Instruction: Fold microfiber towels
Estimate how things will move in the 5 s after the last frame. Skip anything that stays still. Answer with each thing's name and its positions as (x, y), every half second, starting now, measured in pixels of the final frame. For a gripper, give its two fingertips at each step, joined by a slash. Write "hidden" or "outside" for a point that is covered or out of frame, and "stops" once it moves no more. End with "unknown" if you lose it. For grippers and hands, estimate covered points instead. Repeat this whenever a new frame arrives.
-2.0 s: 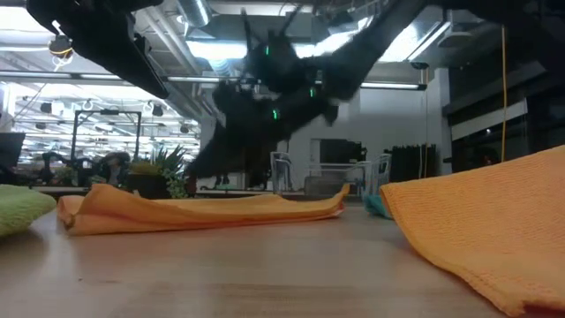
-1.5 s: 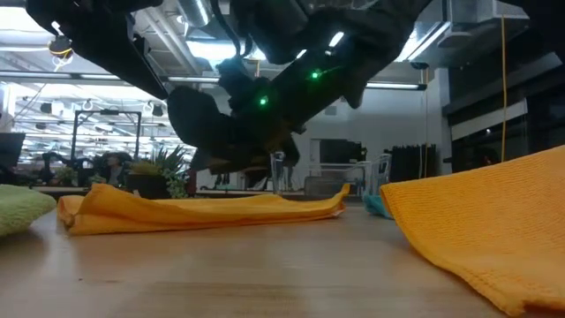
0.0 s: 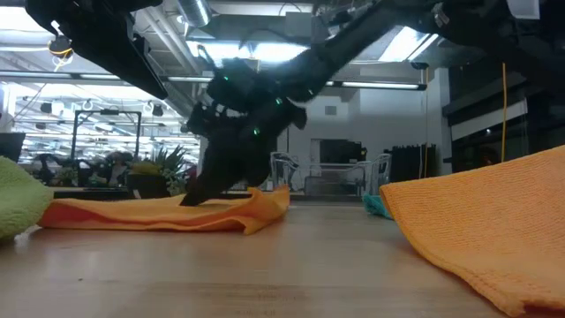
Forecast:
orange microfiber towel: (168, 213) (168, 213) (168, 213) (168, 213) (168, 213) (159, 217) (192, 210) (195, 210) stops
robot's left gripper: (166, 97)/(161, 93) (165, 97)/(161, 93) (161, 101)/(157, 98) (164, 99)/(161, 97) (165, 99)/(163, 96) (165, 99)/(163, 96) (165, 99)/(163, 96) (154, 104)/(149, 96) (158, 135)/(141, 126) (145, 184)/(120, 182) (135, 221)/(107, 230)
robot's right gripper: (181, 202)/(181, 203) (196, 196)/(200, 192) (262, 150)/(264, 149) (256, 122)/(264, 131) (192, 161)/(207, 165) (157, 215)/(169, 214) (184, 206)/(193, 204) (240, 172)/(238, 171) (282, 178)/(275, 178) (280, 186)/(273, 182) (287, 229)/(280, 222)

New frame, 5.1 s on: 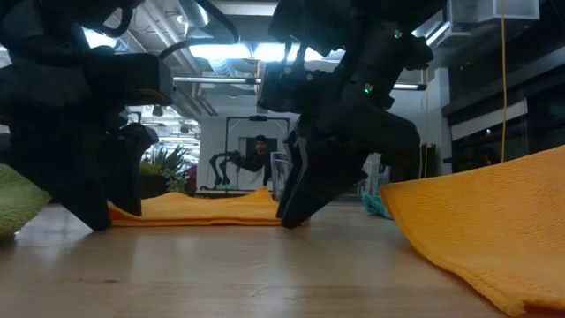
orange microfiber towel: (200, 210) (204, 211) (203, 212) (198, 155) (184, 157) (171, 189) (170, 202) (169, 205) stops
robot's left gripper: (132, 229)/(103, 240) (129, 233)/(110, 243) (123, 223)/(123, 223) (144, 81)/(144, 81) (115, 81)/(115, 81) (122, 154)/(122, 154) (136, 168)/(128, 175) (129, 140)/(118, 152) (100, 105)/(95, 109) (129, 156)/(125, 159) (129, 193)/(119, 200)
robot's right gripper: (288, 232)/(282, 225) (296, 235)/(293, 231) (302, 227)/(301, 227) (332, 145)/(332, 145) (259, 88)/(259, 88) (240, 157)/(240, 157) (240, 168)/(241, 165) (248, 158)/(249, 150) (286, 150)/(287, 150) (220, 145)/(231, 148) (178, 178)/(197, 180)

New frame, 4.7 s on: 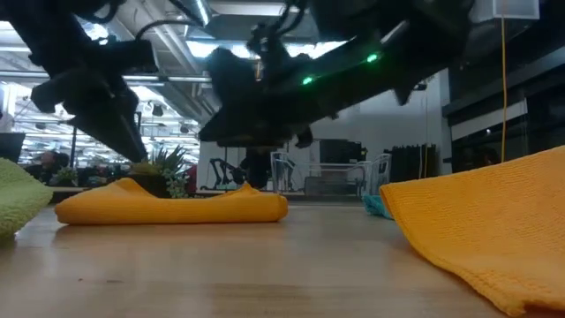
orange microfiber towel: (169, 206) (169, 209) (184, 201) (181, 203) (177, 206) stops
robot's left gripper: (143, 159)/(138, 162) (117, 212)/(107, 220) (127, 214)/(126, 211) (141, 195)/(137, 185) (152, 167)/(143, 156) (170, 150)/(160, 142) (159, 157)/(145, 152) (159, 165)/(138, 159) (148, 203)/(121, 211) (143, 207)/(113, 216) (135, 232)/(109, 245)
robot's right gripper: (199, 141)/(216, 146) (189, 209)/(206, 208) (198, 210)/(203, 209) (219, 179)/(217, 184) (278, 157)/(270, 163) (324, 76)/(320, 81) (303, 107)/(299, 111) (261, 120)/(261, 127) (235, 182)/(232, 175) (247, 229)/(241, 213) (252, 240)/(246, 225)

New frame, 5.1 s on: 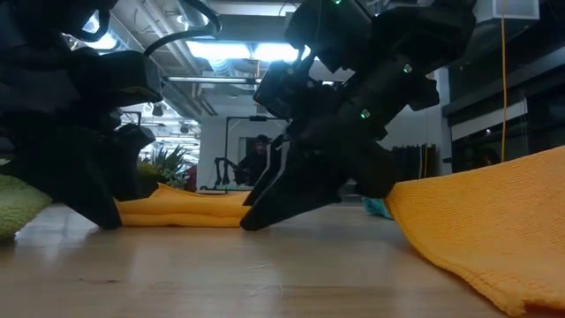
orange microfiber towel: (179, 208) (181, 208) (189, 167) (191, 172) (189, 197) (184, 197) (178, 197) (178, 197) (175, 201) (178, 203) (187, 202)
robot's left gripper: (133, 233)/(112, 244) (124, 235)/(123, 236) (125, 118)/(125, 118) (156, 149)/(156, 149) (153, 192)/(153, 192) (149, 192)/(140, 195) (134, 141)/(124, 144) (102, 96)/(94, 98) (121, 97)/(117, 95) (113, 121)/(109, 118) (142, 143)/(139, 135)
robot's right gripper: (254, 242)/(249, 229) (253, 234)/(253, 234) (282, 129)/(282, 130) (266, 161)/(266, 162) (250, 197)/(250, 197) (234, 183)/(240, 183) (230, 151)/(238, 152) (189, 123)/(194, 128) (164, 202)/(176, 202) (174, 179)/(182, 181) (209, 163)/(209, 162)

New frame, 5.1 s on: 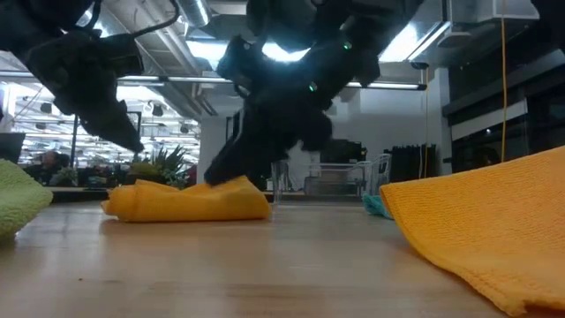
orange microfiber towel: (187, 202) (187, 202) (187, 202) (187, 202) (205, 201) (224, 200) (233, 199) stops
robot's left gripper: (142, 149)/(139, 141) (156, 149)/(149, 137) (188, 203)/(178, 198) (142, 217)/(130, 219) (181, 200)/(173, 207) (170, 201)/(161, 207) (176, 196)/(167, 201) (193, 190)/(186, 198) (220, 160)/(212, 161) (244, 204)/(234, 208) (226, 145)/(217, 147)
robot's right gripper: (208, 185)/(205, 180) (236, 141)/(242, 127) (232, 163)/(237, 157) (234, 193)/(234, 190) (225, 194)/(228, 191) (269, 158)/(275, 148) (279, 210)/(283, 203) (272, 213)/(275, 210) (281, 211)/(285, 206) (277, 209)/(282, 203) (290, 197)/(293, 190)

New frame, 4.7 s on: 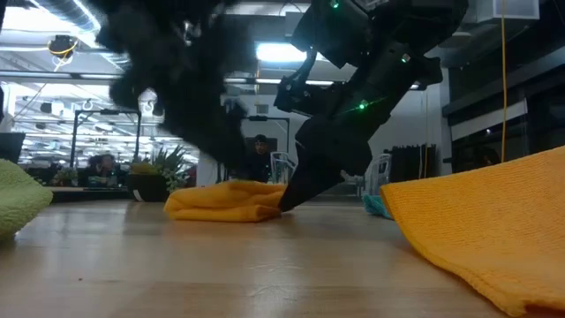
orange microfiber towel: (228, 201) (231, 201) (232, 201) (232, 201) (232, 201) (246, 198) (256, 197) stops
robot's left gripper: (253, 168)/(243, 167) (217, 156)/(208, 159) (222, 158)/(214, 159) (219, 179)/(210, 182) (220, 179)/(211, 182) (220, 179)/(211, 182) (220, 179)/(212, 182) (240, 170)/(234, 175) (247, 168)/(242, 173) (215, 151)/(206, 156) (196, 152)/(187, 156)
robot's right gripper: (280, 208)/(284, 202) (291, 193)/(293, 185) (276, 183)/(280, 177) (276, 185)/(277, 176) (278, 191)/(277, 184) (281, 179)/(281, 179) (284, 189)/(284, 189) (284, 196)/(284, 195) (292, 188)/(292, 177) (329, 174)/(326, 162) (258, 135)/(268, 138)

